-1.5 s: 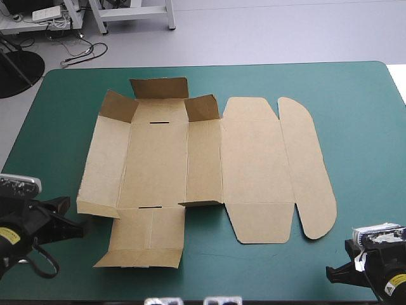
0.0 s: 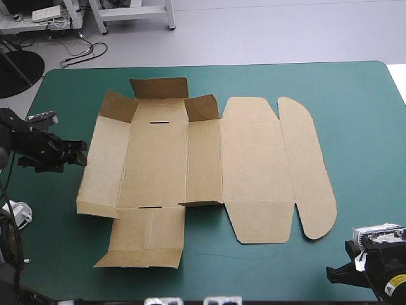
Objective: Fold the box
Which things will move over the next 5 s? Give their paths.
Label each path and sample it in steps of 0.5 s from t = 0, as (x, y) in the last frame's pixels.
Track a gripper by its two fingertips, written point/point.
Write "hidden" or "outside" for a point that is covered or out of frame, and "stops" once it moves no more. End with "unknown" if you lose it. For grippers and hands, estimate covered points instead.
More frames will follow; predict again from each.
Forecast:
brown cardboard box: (207, 172) (207, 172) (212, 173) (214, 174) (220, 187) (230, 207) (234, 212) (234, 214) stops
left gripper: (80, 163)/(84, 159) (98, 183)/(114, 174) (114, 176)/(120, 173) (126, 136)/(131, 138) (152, 115)/(156, 119) (192, 124)/(194, 128) (212, 133)/(212, 137) stops
right gripper: (347, 242)/(353, 241) (348, 242)/(354, 241) (348, 242)/(354, 241) (348, 242)/(354, 241) (348, 242)/(354, 241) (352, 240)/(358, 239) (369, 221)/(373, 217) (363, 154)/(366, 149) (346, 138)/(348, 133) (326, 138)/(328, 133) (309, 142)/(311, 138)

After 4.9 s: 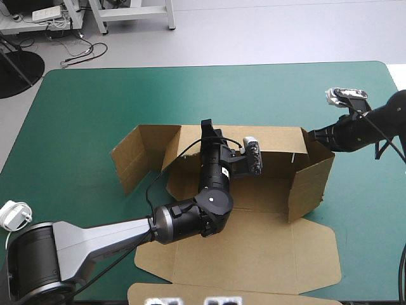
left gripper: (214, 135)/(214, 140) (214, 135)/(214, 140) (213, 135)/(213, 139) (213, 135)/(213, 139) (213, 135)/(213, 139) (215, 134)/(215, 138) (218, 125)/(217, 145) (230, 127)/(228, 156) (240, 134)/(241, 159) (134, 65)/(160, 77) (97, 87)/(114, 97)
right gripper: (310, 139)/(311, 134) (305, 163)/(306, 158) (301, 180)/(302, 175) (295, 180)/(302, 176) (287, 174)/(303, 169) (291, 166)/(298, 164) (292, 165)/(296, 163) (293, 165)/(296, 163) (293, 165)/(297, 163) (293, 162)/(297, 160) (283, 149)/(290, 147)

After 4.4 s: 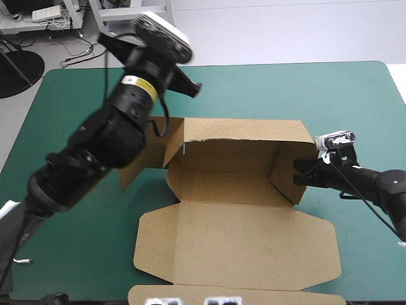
brown cardboard box: (232, 210) (231, 211) (231, 211) (230, 211) (230, 211) (230, 211) (229, 206) (218, 162) (209, 135) (217, 138) (212, 146)
left gripper: (141, 60)/(168, 74) (104, 83)/(123, 94) (67, 106)/(77, 114) (49, 122)/(53, 128) (62, 127)/(65, 133) (75, 132)/(77, 138) (74, 130)/(75, 135) (58, 123)/(58, 127) (94, 98)/(94, 102) (126, 87)/(126, 92) (133, 85)/(133, 90)
right gripper: (294, 165)/(298, 163) (284, 151)/(291, 149) (275, 138)/(284, 136) (268, 133)/(279, 131) (269, 141)/(278, 139) (269, 149)/(276, 147) (268, 142)/(274, 141) (279, 94)/(284, 94) (281, 68)/(285, 68) (275, 69)/(280, 69) (261, 75)/(266, 75)

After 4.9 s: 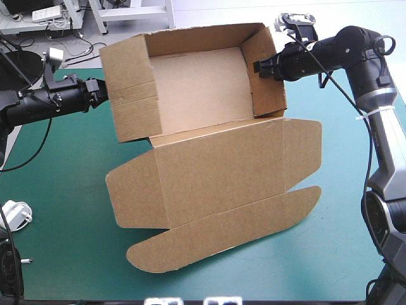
brown cardboard box: (212, 146) (213, 143) (214, 141) (214, 142) (212, 151) (210, 159) (205, 171) (197, 184) (191, 197) (190, 204) (193, 210)
left gripper: (131, 85)/(132, 90) (138, 88)/(138, 93) (144, 92)/(145, 97) (147, 96)/(148, 101) (143, 100)/(144, 104) (139, 103)/(140, 108) (136, 109)/(140, 113) (134, 114)/(142, 117) (133, 121)/(145, 122) (140, 132)/(152, 132) (147, 150)/(159, 149)
right gripper: (261, 76)/(266, 76) (261, 75)/(266, 75) (261, 74)/(266, 74) (259, 76)/(264, 75) (253, 82)/(258, 82) (247, 89)/(253, 88) (246, 102)/(251, 101) (246, 118)/(251, 117) (246, 133)/(251, 132) (247, 148)/(252, 147) (249, 158)/(256, 157)

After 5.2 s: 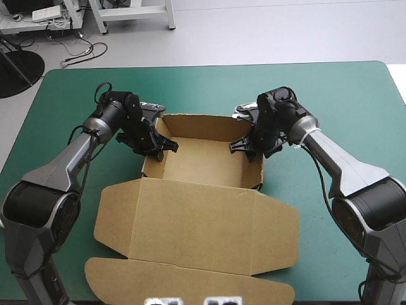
brown cardboard box: (196, 212) (198, 213) (198, 213) (198, 213) (248, 203) (312, 190) (328, 189) (330, 189) stops
left gripper: (150, 159)/(160, 159) (147, 158)/(160, 159) (134, 102)/(153, 92) (86, 87)/(113, 86) (66, 144)/(95, 147) (54, 220)/(82, 226) (51, 234)/(79, 240) (50, 233)/(77, 240) (49, 234)/(77, 241) (51, 238)/(79, 245) (53, 242)/(81, 250)
right gripper: (250, 161)/(259, 159) (246, 137)/(266, 133) (255, 118)/(279, 117) (248, 145)/(267, 143) (305, 145)/(318, 144) (378, 138)/(386, 139) (389, 140)/(403, 140) (389, 132)/(405, 134) (385, 134)/(401, 138) (365, 181)/(385, 183) (344, 228)/(369, 228)

